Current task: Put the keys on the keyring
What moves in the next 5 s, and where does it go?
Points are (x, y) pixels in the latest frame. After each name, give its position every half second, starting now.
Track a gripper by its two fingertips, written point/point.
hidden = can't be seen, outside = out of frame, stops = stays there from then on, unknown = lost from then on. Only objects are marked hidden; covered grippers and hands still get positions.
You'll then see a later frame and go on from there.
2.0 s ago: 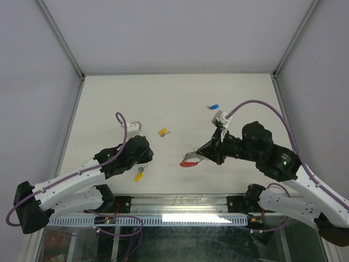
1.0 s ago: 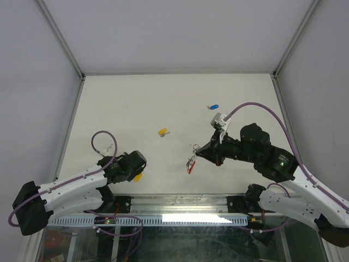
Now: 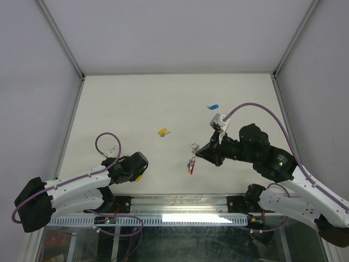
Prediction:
keyring with red handle: (192, 162) (192, 162) (190, 164) (187, 165) (185, 166) (184, 171) (181, 170) (184, 143) (178, 153) (172, 155) (171, 155)
key with yellow tag: (140, 175) (140, 175) (151, 160) (164, 149) (171, 145) (171, 150) (173, 152) (168, 135) (167, 137) (166, 141) (165, 141)
robot's left gripper: (139, 172)/(140, 171) (139, 171)/(140, 171) (147, 156)/(148, 156) (162, 141)/(163, 141) (174, 139)/(175, 140) (171, 145)/(171, 146) (174, 147)/(174, 148) (167, 128)/(168, 128) (168, 132)/(168, 133) (167, 135)/(167, 136) (166, 136)/(166, 137)
robot's right gripper: (196, 153)/(196, 153) (196, 153)/(196, 153) (195, 155)/(195, 155) (192, 156)/(192, 156) (187, 156)/(187, 156) (184, 160)/(184, 160) (180, 158)/(180, 158) (184, 140)/(184, 140) (176, 143)/(176, 143) (169, 143)/(169, 143) (169, 141)/(169, 141)

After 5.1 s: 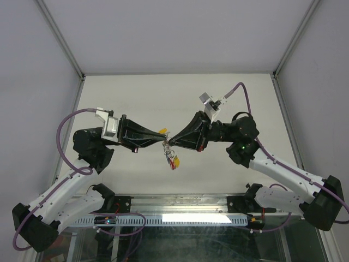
robot's right gripper: (169, 141)/(169, 141) (170, 139)/(170, 139) (171, 137)/(171, 137) (171, 137)/(171, 137) (171, 140)/(171, 140) (171, 139)/(171, 139) (171, 137)/(171, 137) (172, 136)/(172, 136) (172, 134)/(172, 134) (173, 131)/(173, 131) (173, 129)/(173, 129)

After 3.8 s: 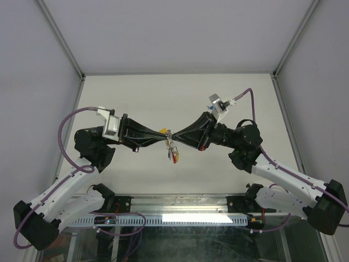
robot's left gripper: (167, 136)/(167, 137) (167, 136)/(167, 137) (169, 135)/(169, 136) (169, 134)/(169, 139) (165, 127)/(165, 134) (177, 128)/(177, 137) (177, 124)/(177, 132) (180, 130)/(180, 131) (181, 132)/(181, 133) (182, 134)/(182, 135) (183, 136)/(183, 136)
robot's right gripper: (172, 135)/(172, 135) (172, 133)/(172, 133) (173, 130)/(173, 130) (174, 128)/(174, 128) (180, 132)/(180, 132) (178, 133)/(178, 133) (182, 133)/(182, 133) (182, 131)/(182, 131) (183, 132)/(183, 132) (184, 134)/(184, 134) (184, 136)/(184, 136)

